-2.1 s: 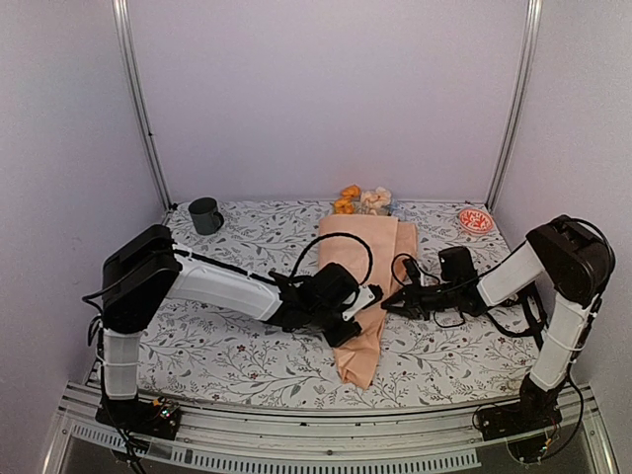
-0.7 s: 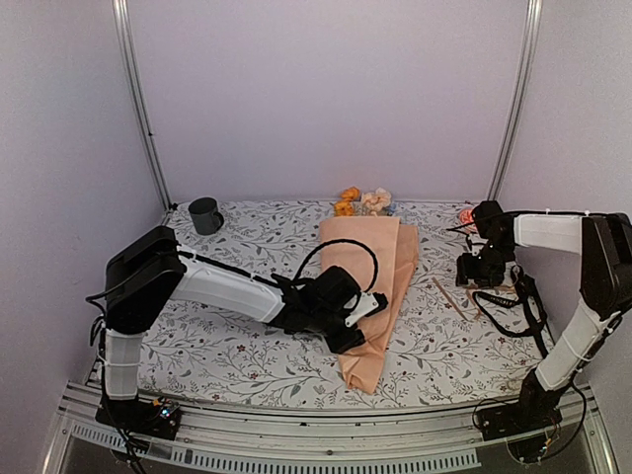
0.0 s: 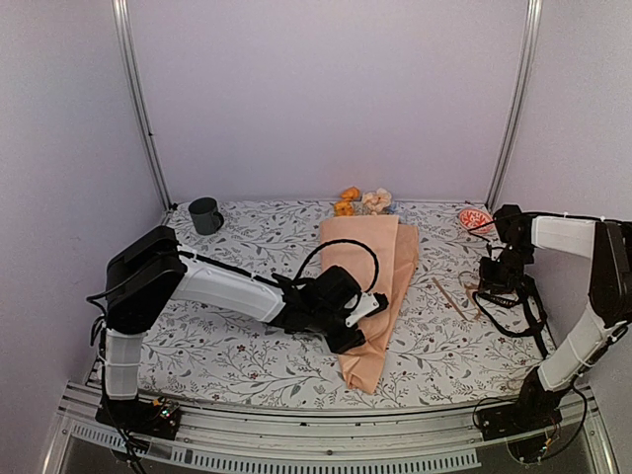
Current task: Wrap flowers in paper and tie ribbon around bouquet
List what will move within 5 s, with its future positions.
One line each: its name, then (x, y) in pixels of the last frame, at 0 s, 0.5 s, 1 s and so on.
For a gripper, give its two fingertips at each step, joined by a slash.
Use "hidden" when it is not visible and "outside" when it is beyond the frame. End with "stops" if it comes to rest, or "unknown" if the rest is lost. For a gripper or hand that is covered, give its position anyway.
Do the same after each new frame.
black ribbon: (517, 314) (517, 314) (517, 314) (517, 315) (535, 247) (510, 257) (481, 277) (460, 292) stops
robot's right gripper: (479, 290)/(490, 292) (476, 289)/(489, 293) (473, 287)/(482, 291) (476, 295)/(477, 295) (546, 175)/(547, 176) (573, 47)/(574, 47) (499, 147)/(499, 147) (478, 220)/(485, 225) (431, 270)/(445, 271) (425, 324)/(443, 321) (429, 313)/(451, 311)

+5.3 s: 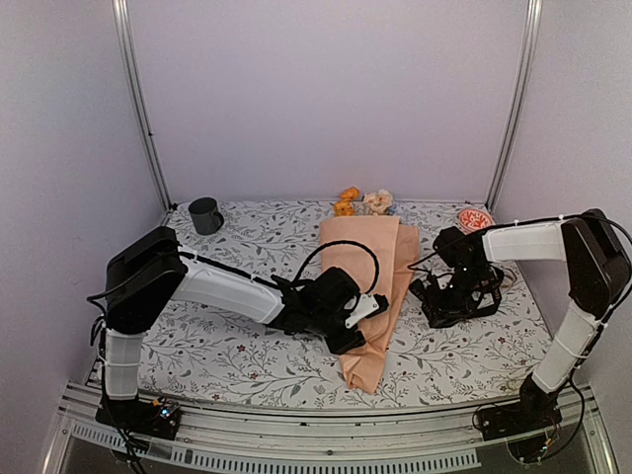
flower bouquet in peach paper: (368, 274) (368, 274) (368, 274) (368, 274) (368, 274) (366, 273) (361, 264) (360, 264) (360, 264) (359, 259) (358, 258)
black ribbon: (458, 294) (453, 302) (442, 319) (441, 321) (441, 321) (441, 321) (441, 321) (441, 321) (441, 321) (427, 329) (400, 323)
tan ribbon: (476, 289) (476, 289) (476, 289) (476, 289) (476, 289) (476, 289) (476, 289) (476, 289) (476, 289) (468, 293) (463, 297)
robot's left gripper: (355, 329)/(363, 346) (354, 329)/(363, 346) (354, 329)/(363, 346) (354, 329)/(363, 346) (355, 329)/(363, 346) (354, 324)/(364, 347) (403, 327)/(412, 356) (421, 350)/(420, 384) (402, 366)/(402, 367) (345, 399)/(345, 399) (283, 362)/(283, 362)
robot's right gripper: (432, 325)/(442, 324) (411, 297)/(411, 297) (402, 320)/(421, 330) (386, 303)/(407, 321) (377, 311)/(390, 324) (376, 314)/(377, 315) (371, 300)/(371, 300) (371, 300)/(372, 300) (373, 302)/(373, 302) (371, 293)/(371, 293) (372, 288)/(372, 288)

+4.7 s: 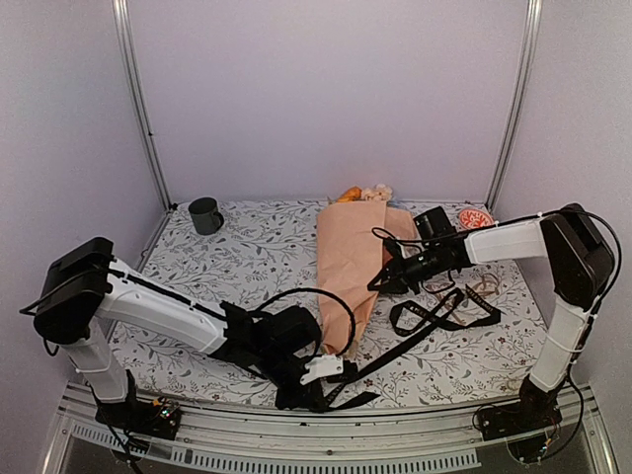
black ribbon: (420, 334) (390, 318) (346, 300) (320, 276) (308, 264) (327, 271) (358, 294) (368, 308) stops
robot's left gripper: (325, 409)/(325, 409) (264, 331)/(264, 331) (226, 218)/(226, 218) (231, 131)/(231, 131) (197, 116)/(197, 116) (270, 128)/(270, 128) (357, 274)/(357, 274) (363, 300)/(363, 300) stops
robot's right gripper: (370, 288)/(371, 288) (372, 289)/(372, 289) (370, 303)/(371, 303) (370, 307)/(370, 308) (369, 302)/(370, 303) (372, 307)/(372, 308) (373, 309)/(374, 310) (375, 292)/(382, 298) (457, 266)/(478, 281) (476, 308)/(495, 323) (491, 293)/(513, 310)

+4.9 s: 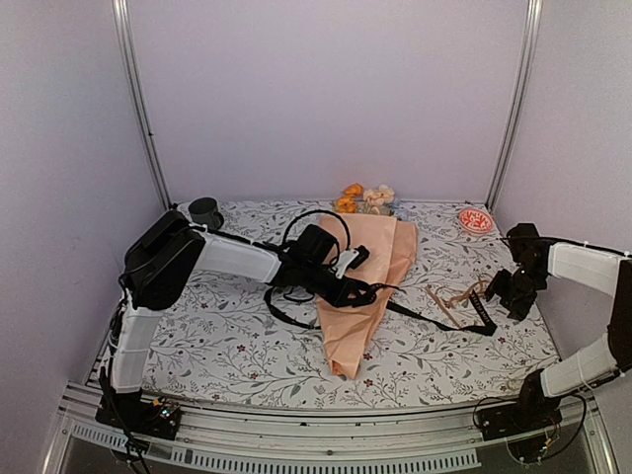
black ribbon: (372, 309) (372, 309) (379, 301) (418, 281) (409, 274) (378, 281) (371, 289) stops
robot's left gripper: (362, 301)/(362, 301) (361, 301)/(361, 301) (360, 301)/(360, 301) (359, 300)/(359, 300) (355, 302)/(355, 302) (360, 306)/(360, 306) (380, 290)/(380, 290) (376, 251)/(376, 251) (353, 263)/(360, 275) (343, 263)/(344, 290) (337, 280)/(334, 299)
robot's right gripper: (489, 299)/(509, 315) (486, 320)/(500, 335) (507, 303)/(508, 304) (586, 153)/(586, 153) (385, 180)/(386, 180) (344, 233)/(344, 233) (332, 269)/(333, 269) (331, 277)/(333, 279) stops

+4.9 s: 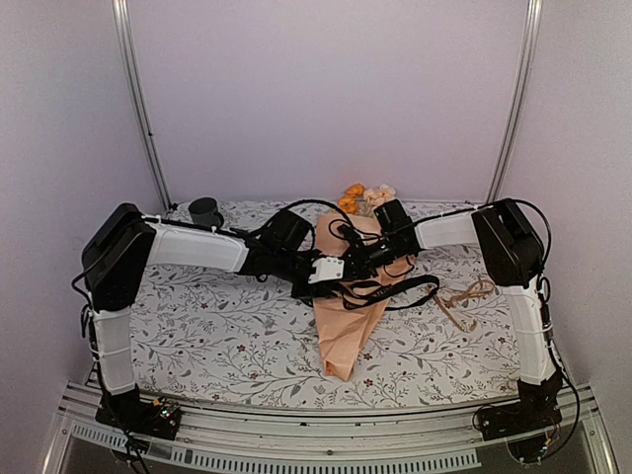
black ribbon: (367, 291) (367, 292) (366, 293) (357, 295) (352, 293) stops
robot's left gripper: (338, 279)/(335, 297) (339, 292)/(337, 305) (330, 294)/(330, 294) (326, 285)/(326, 285) (326, 268)/(326, 268) (328, 281)/(328, 281) (331, 292)/(331, 292) (331, 292)/(331, 292) (337, 287)/(337, 287) (346, 275)/(346, 275) (343, 282)/(343, 282)
robot's right gripper: (332, 273)/(335, 276) (333, 274)/(335, 277) (333, 276)/(337, 279) (334, 277)/(337, 280) (334, 277)/(337, 280) (337, 251)/(342, 256) (349, 252)/(354, 258) (355, 272)/(361, 276) (353, 297)/(355, 298) (365, 284)/(370, 288) (367, 278)/(375, 283)

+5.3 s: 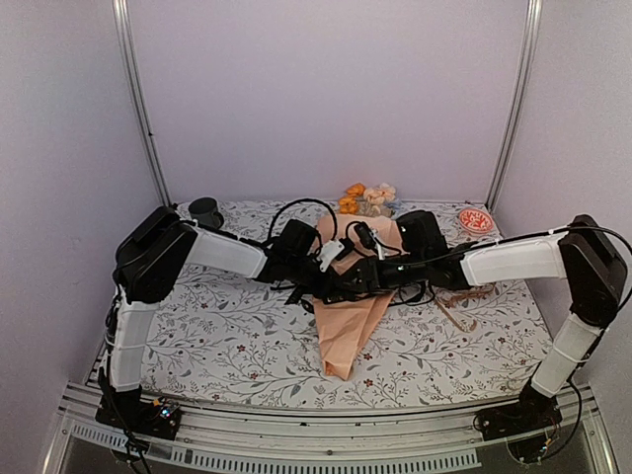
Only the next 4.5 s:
robot's left gripper: (342, 284)/(342, 284) (342, 284)/(342, 284) (342, 285)/(342, 285) (340, 288)/(340, 288) (339, 288)/(339, 288) (339, 287)/(339, 287) (347, 292)/(347, 292) (336, 287)/(342, 295) (336, 274)/(344, 291) (292, 261)/(303, 275)
robot's right gripper: (339, 281)/(347, 282) (334, 303)/(342, 312) (338, 294)/(345, 309) (342, 290)/(345, 298) (347, 294)/(347, 295) (348, 299)/(349, 299) (371, 301)/(371, 302) (378, 311)/(379, 312) (382, 317)/(383, 317) (383, 316)/(383, 316)

